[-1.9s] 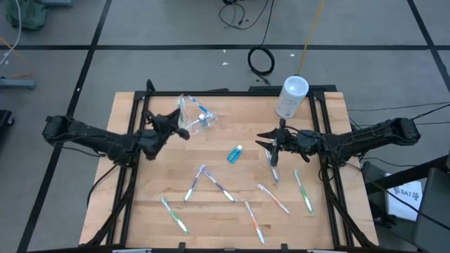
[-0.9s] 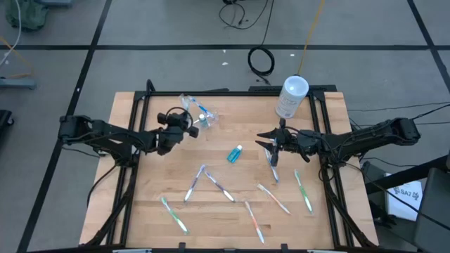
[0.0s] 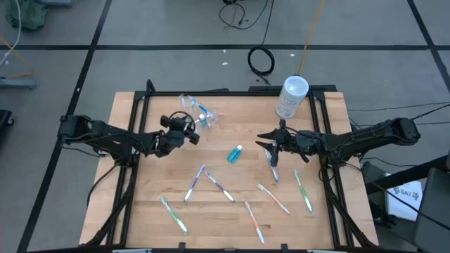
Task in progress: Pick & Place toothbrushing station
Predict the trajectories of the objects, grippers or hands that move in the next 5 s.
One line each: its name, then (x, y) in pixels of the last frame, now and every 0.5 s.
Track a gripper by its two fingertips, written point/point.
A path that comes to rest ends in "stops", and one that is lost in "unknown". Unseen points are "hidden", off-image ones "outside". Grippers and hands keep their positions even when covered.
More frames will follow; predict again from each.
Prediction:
robot's left gripper: (188, 117)/(194, 120) (186, 115)/(192, 119) (188, 117)/(194, 121) (189, 119)/(194, 124) (190, 126)/(195, 132) (191, 126)/(195, 132) (191, 126)/(195, 132) (191, 126)/(195, 132) (191, 126)/(195, 132) (191, 126)/(195, 131) (190, 122)/(195, 128)

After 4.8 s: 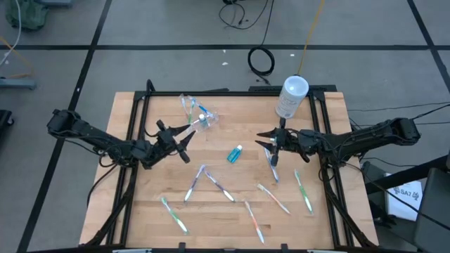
robot's left gripper: (191, 125)/(195, 131) (191, 118)/(196, 124) (203, 134)/(205, 141) (206, 150)/(205, 157) (206, 150)/(205, 157) stops
robot's right gripper: (256, 140)/(257, 135) (257, 143)/(258, 138) (257, 145)/(258, 140) (245, 147)/(246, 142) (234, 150)/(235, 145) (241, 142)/(243, 136) (240, 150)/(241, 142) (236, 153)/(236, 145) (236, 157)/(235, 149) (239, 163)/(237, 156) (239, 166)/(238, 159)

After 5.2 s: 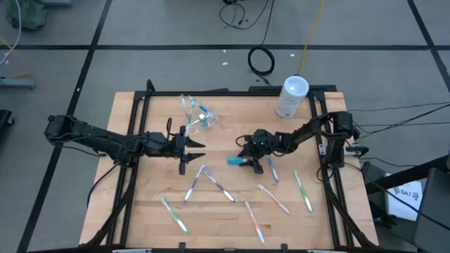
small blue mouthwash bottle: (236, 160) (235, 160) (233, 159) (231, 158) (230, 158) (230, 159) stops
robot's left gripper: (205, 146)/(206, 154) (205, 147)/(206, 153) (205, 146)/(206, 153) (206, 147)/(207, 153) (224, 154)/(225, 161) (233, 155)/(233, 162) (231, 157)/(231, 163) (228, 157)/(229, 164) (226, 160)/(226, 164) (223, 159)/(224, 166) (220, 160)/(220, 163)
robot's right gripper: (239, 166)/(237, 158) (238, 164)/(237, 158) (235, 161)/(234, 156) (233, 159)/(232, 156) (232, 160)/(231, 156) (228, 167)/(227, 163) (229, 164)/(228, 159) (227, 165)/(226, 161) (226, 163)/(226, 158) stops

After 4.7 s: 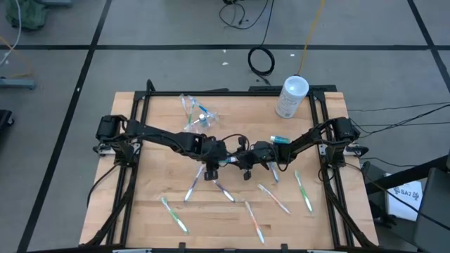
small blue mouthwash bottle: (227, 160) (227, 160) (228, 160) (228, 160) (222, 146) (218, 143) (221, 150) (226, 153) stops
robot's left gripper: (220, 160)/(220, 166) (221, 159)/(222, 164) (222, 159)/(222, 165) (223, 160)/(223, 164) (221, 147)/(221, 151) (215, 134)/(216, 139) (225, 151)/(225, 155) (231, 154)/(231, 158) stops
robot's right gripper: (226, 161)/(225, 157) (226, 161)/(226, 157) (226, 161)/(225, 157) (226, 161)/(226, 156) (234, 154)/(234, 145) (238, 152)/(238, 143) (234, 154)/(234, 145) (227, 156)/(227, 147) (224, 156)/(224, 148) stops

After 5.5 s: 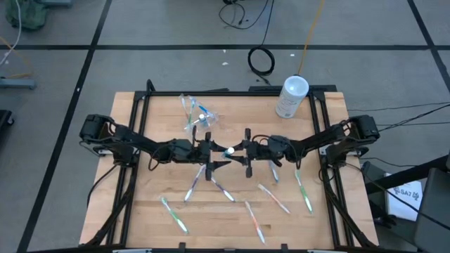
small blue mouthwash bottle: (228, 153) (237, 153) (239, 151) (239, 150) (239, 150) (239, 150) (238, 149) (236, 149) (234, 149) (231, 150) (225, 145)
robot's left gripper: (230, 151)/(231, 162) (227, 150)/(228, 161) (230, 145)/(231, 156) (234, 145)/(234, 157) (241, 146)/(241, 158) (240, 141)/(240, 152) (240, 142)/(240, 152) (240, 144)/(240, 149) (238, 146)/(239, 150) (237, 146)/(238, 151) (229, 141)/(230, 146)
robot's right gripper: (225, 155)/(226, 150) (235, 155)/(235, 150) (236, 152)/(236, 148) (236, 152)/(236, 148) (236, 153)/(236, 148) (236, 153)/(236, 148) (235, 152)/(235, 147) (235, 151)/(235, 146) (235, 151)/(235, 146) (235, 152)/(235, 146) (236, 150)/(237, 143)

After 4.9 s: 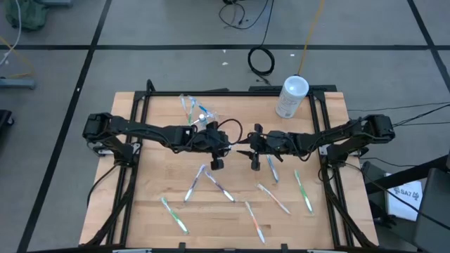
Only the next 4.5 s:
small blue mouthwash bottle: (226, 148) (217, 131) hidden hidden (188, 125) (188, 126) (191, 126) stops
robot's left gripper: (230, 144)/(230, 148) (221, 121)/(224, 125) (200, 105)/(203, 107) (195, 106)/(199, 108) (191, 109)/(194, 111) (190, 111)/(194, 113) (192, 116)/(196, 119) (193, 117)/(197, 119) stops

